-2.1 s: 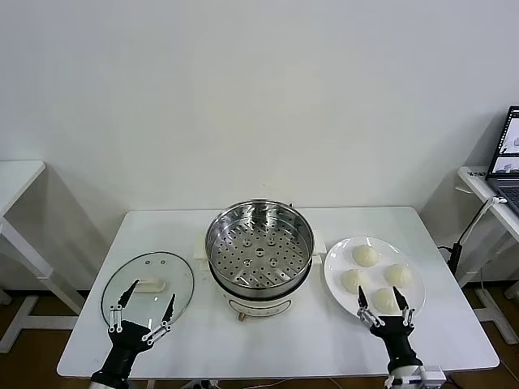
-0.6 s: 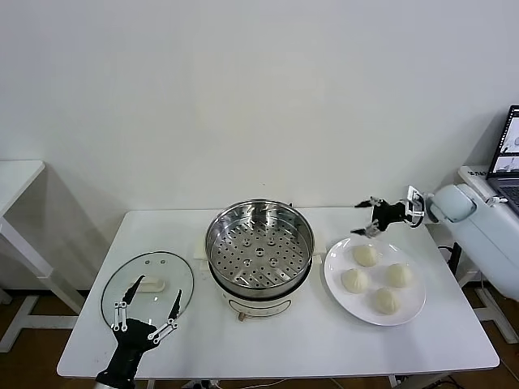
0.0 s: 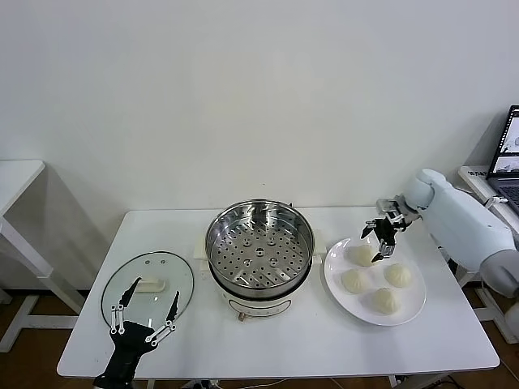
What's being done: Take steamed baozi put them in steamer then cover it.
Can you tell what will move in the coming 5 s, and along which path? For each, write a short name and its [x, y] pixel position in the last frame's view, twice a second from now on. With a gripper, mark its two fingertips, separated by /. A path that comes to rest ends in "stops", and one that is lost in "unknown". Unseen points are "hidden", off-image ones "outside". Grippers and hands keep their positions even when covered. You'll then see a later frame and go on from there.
white baozi: [365, 255] [364, 255] [365, 254] [346, 225] [320, 200] [287, 213] [264, 224] [259, 230] stops
robot's left gripper: [138, 278]/[178, 292] [137, 278]/[177, 291] [136, 275]/[177, 289] [135, 270]/[177, 283] [135, 269]/[178, 283] [132, 265]/[176, 279] [130, 264]/[175, 278] [128, 263]/[173, 277] [131, 262]/[175, 276] [137, 262]/[180, 277] [137, 265]/[180, 279]
robot's right gripper: [367, 239]/[377, 263] [366, 242]/[376, 265] [364, 243]/[374, 263] [350, 213]/[363, 231] [299, 186]/[321, 198] [263, 210]/[287, 215] [254, 224]/[277, 227] [248, 226]/[276, 230] [269, 199]/[296, 215] [339, 209]/[354, 235] [357, 251]/[367, 277]

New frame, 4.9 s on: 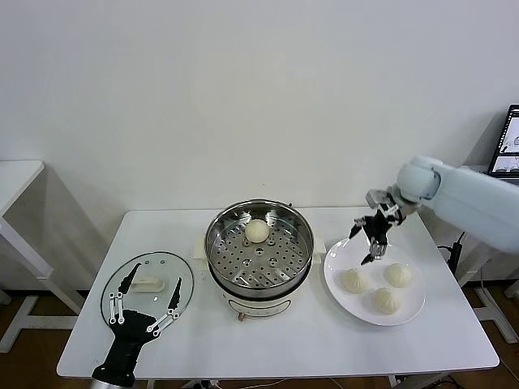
white baozi: [354, 280] [354, 280] [354, 280] [354, 266] [336, 234] [290, 225] [251, 242] [236, 253] stops
robot's right gripper: [356, 245]/[366, 272] [357, 264]/[366, 291] [354, 270]/[361, 294] [354, 262]/[361, 283] [335, 213]/[346, 234] [278, 218]/[291, 239] [244, 235]/[254, 256] [231, 245]/[242, 268] [236, 233]/[249, 261] [316, 211]/[330, 239] [364, 251]/[378, 278]

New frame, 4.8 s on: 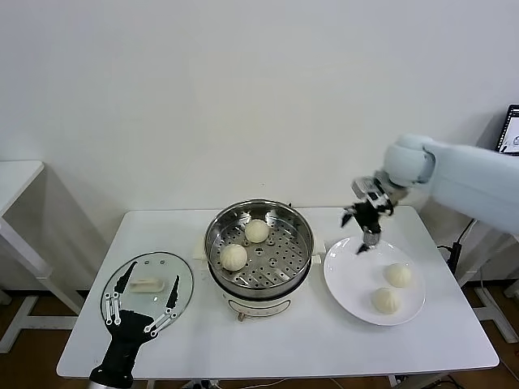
white baozi: [386, 301] [386, 301] [386, 301] [386, 297] [379, 281] [337, 236] [286, 234] [271, 262] [268, 272] stops
robot's left gripper: [133, 262]/[178, 277] [132, 268]/[177, 282] [130, 270]/[175, 283] [127, 270]/[172, 282] [127, 268]/[172, 281] [131, 266]/[175, 280] [128, 265]/[173, 278] [124, 264]/[170, 277] stops
robot's right gripper: [352, 234]/[366, 262] [374, 270]/[388, 297] [381, 284]/[395, 312] [382, 290]/[394, 312] [374, 273]/[386, 293] [321, 210]/[340, 227] [270, 239]/[296, 244] [259, 268]/[285, 264] [257, 279]/[284, 272] [254, 279]/[286, 270] [273, 220]/[305, 231]

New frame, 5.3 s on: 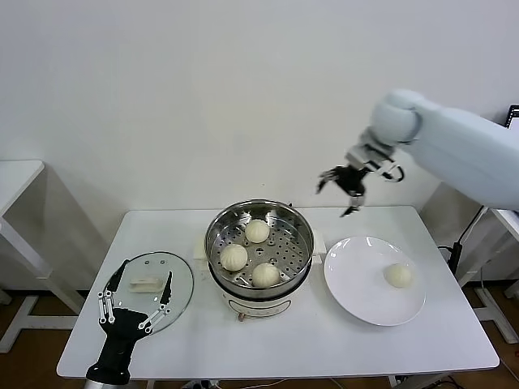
white baozi: [398, 276] [398, 276] [398, 276] [397, 274] [388, 262] [344, 223] [306, 223] [292, 236] [288, 244] [290, 250] [291, 250]
robot's left gripper: [125, 261]/[170, 273] [124, 264]/[170, 276] [120, 263]/[166, 275] [113, 260]/[160, 271] [114, 259]/[161, 270] [119, 259]/[166, 271] [118, 258]/[165, 270] [117, 258]/[164, 269] [115, 258]/[162, 269] [111, 256]/[159, 266] [108, 253]/[157, 263]
robot's right gripper: [329, 194]/[351, 219] [386, 232]/[398, 258] [394, 257]/[403, 283] [398, 264]/[407, 287] [392, 251]/[401, 271] [345, 206]/[357, 227] [301, 214]/[315, 234] [290, 228]/[303, 247] [286, 234]/[299, 252] [286, 236]/[302, 258] [279, 222]/[295, 247]

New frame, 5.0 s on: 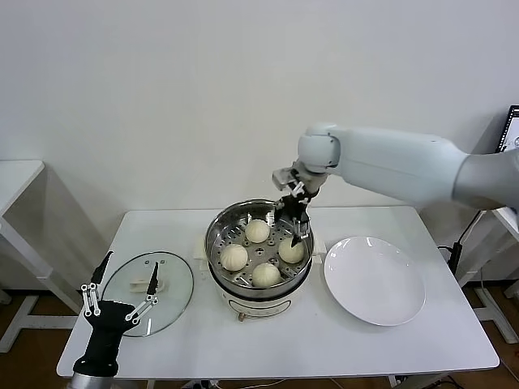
glass lid with white handle: [148, 293] [148, 293] [148, 293] [148, 293] [148, 293] [148, 293] [148, 293] [148, 293] [141, 287] [135, 281] [145, 262]
robot's left gripper: [108, 253]/[157, 263] [105, 248]/[152, 259] [103, 252]/[142, 266] [115, 275]/[139, 291] [126, 283]/[141, 300] [132, 275]/[145, 291] [134, 265]/[146, 282] [136, 258]/[147, 275] [139, 261]/[145, 272] [142, 266]/[144, 269] [101, 231]/[103, 233]
robot's right gripper: [279, 222]/[295, 247] [265, 150]/[260, 183] [343, 134]/[314, 151] [383, 195]/[351, 200] [394, 232]/[362, 233] [390, 245]/[359, 246] [390, 249]/[358, 250] [389, 251]/[358, 252] [389, 248]/[357, 249] [391, 246]/[359, 247] [392, 245]/[360, 246]

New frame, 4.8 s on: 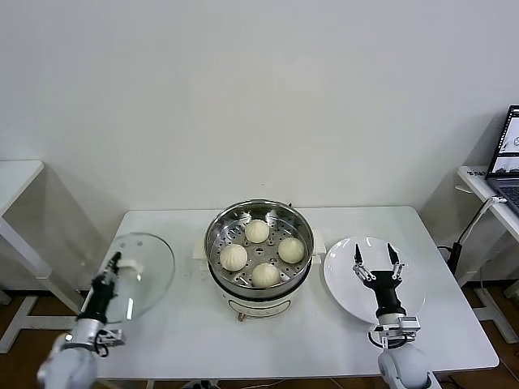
glass lid with white handle: [131, 277] [167, 239] [213, 219] [253, 232] [256, 238] [260, 241] stops
robot's left gripper: [123, 254]/[125, 256] [110, 191]/[113, 194] [198, 182]/[200, 185] [245, 195]/[246, 198] [251, 202]/[252, 206] [256, 205]/[256, 209] [258, 209]/[258, 212] [257, 211]/[257, 214] [256, 211]/[256, 217] [256, 206]/[258, 227] [239, 202]/[248, 227]

